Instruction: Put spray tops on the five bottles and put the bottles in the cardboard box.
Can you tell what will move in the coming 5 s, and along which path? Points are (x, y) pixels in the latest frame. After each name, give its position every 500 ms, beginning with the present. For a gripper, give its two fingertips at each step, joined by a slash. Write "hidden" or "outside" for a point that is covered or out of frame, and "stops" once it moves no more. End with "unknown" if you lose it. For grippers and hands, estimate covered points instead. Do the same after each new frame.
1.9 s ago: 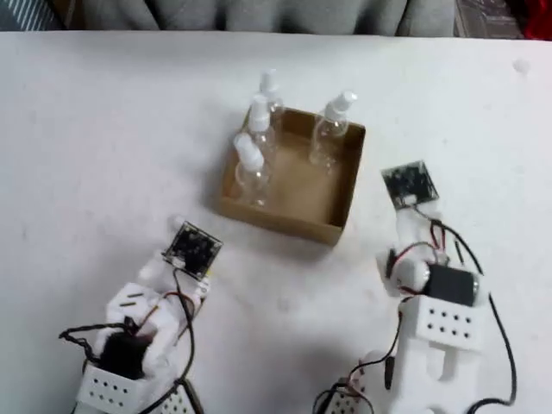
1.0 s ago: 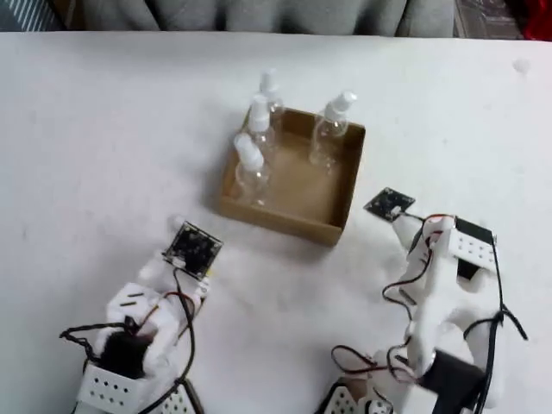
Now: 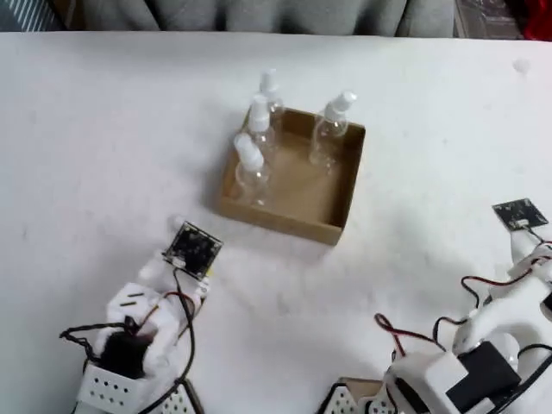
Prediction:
clear plastic bottle: hidden hidden hidden hidden hidden hidden (528, 281) (525, 282) (521, 284) (518, 284) (510, 280)
left gripper: (200, 256)/(209, 261) (200, 256)/(209, 261) (198, 254)/(207, 259) (198, 254)/(207, 259) (191, 248)/(200, 252) (178, 238)/(188, 242) (165, 229)/(176, 231) (160, 221)/(185, 225) (162, 214)/(206, 222) (170, 219)/(206, 221) (176, 224)/(198, 221)
right gripper: (509, 281)/(523, 292) (501, 275)/(532, 296) (510, 273)/(548, 301) (517, 270)/(550, 301) (519, 269)/(550, 299) (520, 269)/(550, 297) (521, 269)/(550, 296) (518, 271)/(549, 296) (512, 274)/(544, 298) (508, 273)/(540, 297) (502, 270)/(535, 293)

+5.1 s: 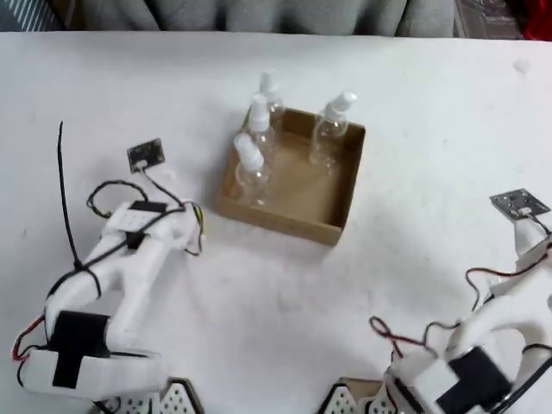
white spray top with tube: (189, 239) (169, 229) (156, 224) (154, 220) (152, 215) (143, 196) (110, 113) (152, 93) (179, 103) (195, 113) (194, 115)
clear plastic bottle: (509, 279) (450, 253) (358, 229) (288, 230) (252, 227) (255, 230) stops
left gripper: (177, 224)/(196, 221) (161, 221)/(180, 221) (149, 221)/(170, 223) (149, 216)/(170, 217) (145, 210)/(170, 209) (127, 186)/(150, 177) (89, 98)/(117, 83) (126, 73)/(166, 60) (154, 80)/(197, 69) (171, 87)/(214, 79) (170, 89)/(213, 82)
right gripper: (501, 270)/(534, 292) (434, 253)/(474, 259) (335, 243)/(379, 223) (263, 234)/(302, 210) (226, 224)/(261, 197) (229, 226)/(265, 199) (230, 228)/(266, 200) stops

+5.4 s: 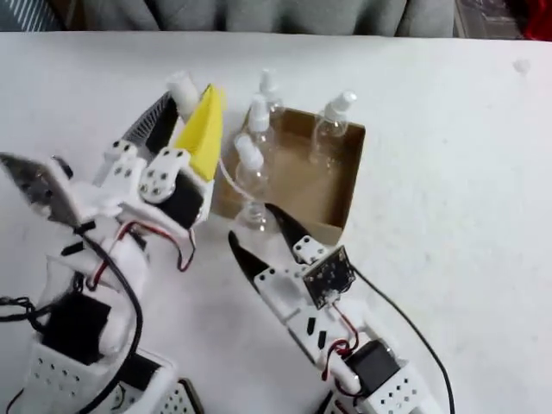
white spray top with tube: (194, 116) (201, 127) (229, 151) (244, 165) (247, 174) (249, 188) (251, 194) (256, 196) (263, 196) (278, 186) (293, 177)
clear plastic bottle: (256, 234) (256, 234) (256, 234) (256, 234) (256, 235) (256, 235) (256, 236) (256, 236) (259, 235) (267, 227) (276, 219)
left gripper: (170, 91)/(212, 84) (178, 105)/(217, 97) (210, 133)/(245, 128) (227, 153)/(260, 151) (233, 164)/(264, 163) (239, 175)/(269, 176) (238, 186)/(273, 189) (233, 191)/(280, 205) (230, 198)/(283, 219) (232, 213)/(268, 227) (234, 227)/(254, 236)
right gripper: (231, 231)/(266, 204) (231, 231)/(266, 204) (231, 231)/(266, 204) (231, 232)/(265, 204) (231, 232)/(265, 205) (231, 232)/(266, 205) (231, 233)/(267, 205) (232, 232)/(269, 204) (236, 229)/(274, 202) (246, 217)/(288, 196) (256, 205)/(302, 189)

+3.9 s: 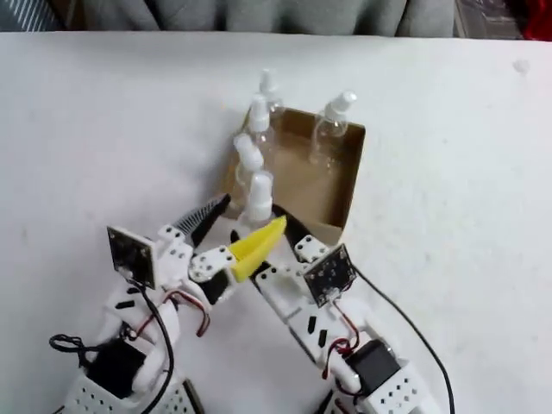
white spray top with tube: (260, 198) (275, 188) (290, 179) (305, 170) (304, 152) (271, 125) (254, 131) (254, 159) (290, 162) (350, 147) (351, 149)
clear plastic bottle: (257, 236) (266, 228) (274, 220) (283, 212) (280, 201) (254, 181) (237, 178) (231, 186) (263, 185) (319, 177) (324, 184)
left gripper: (229, 195)/(285, 217) (232, 210)/(271, 226) (234, 224)/(257, 234) (236, 239)/(242, 242) (244, 237)/(250, 242) (245, 239)/(250, 243) (239, 235)/(245, 240) (230, 227)/(238, 233) (207, 230)/(216, 235) (175, 240)/(184, 242) (175, 240)/(184, 242)
right gripper: (234, 231)/(271, 204) (244, 219)/(285, 197) (254, 208)/(300, 190) (264, 196)/(314, 184) (261, 181)/(312, 168) (231, 160)/(281, 143) (213, 160)/(261, 143) (207, 178)/(254, 162) (245, 171)/(291, 162) (313, 148)/(357, 149) (316, 158)/(359, 158)

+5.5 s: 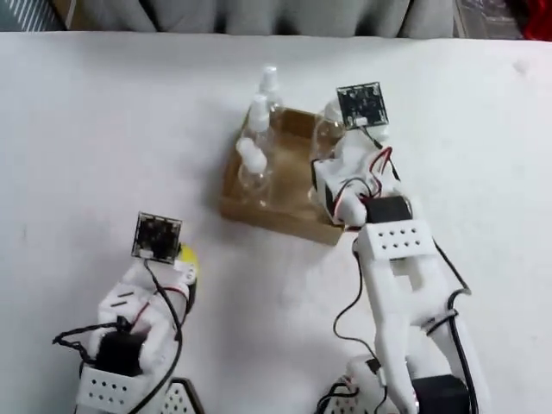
white spray top with tube: (361, 147) (356, 147) (352, 148) (348, 148) (346, 149) (339, 151) (336, 152) (335, 153) (333, 155) (336, 158) (339, 160)
clear plastic bottle: (331, 184) (330, 187) (329, 189) (327, 190) stops
right gripper: (317, 163)/(360, 163) (314, 168)/(358, 167) (312, 172)/(355, 170) (309, 174)/(351, 171) (307, 175)/(349, 172) (301, 177)/(345, 171) (298, 178)/(345, 170) (298, 181)/(353, 166) (298, 184)/(362, 163) (299, 190)/(370, 164) (304, 199)/(378, 171)

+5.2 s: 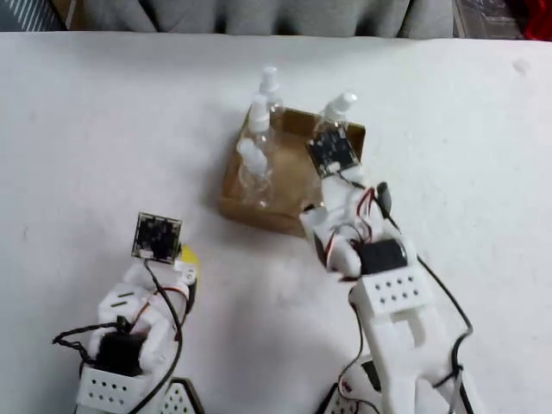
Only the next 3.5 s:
left gripper: (175, 241)/(184, 243) (175, 241)/(184, 243) (175, 241)/(184, 243) (175, 243)/(184, 246) (176, 271)/(185, 273) (176, 278)/(185, 280) stops
right gripper: (309, 206)/(382, 183) (317, 227)/(379, 203) (336, 240)/(404, 219) (353, 255)/(392, 244) (349, 279)/(373, 271) (351, 287)/(367, 281) stops

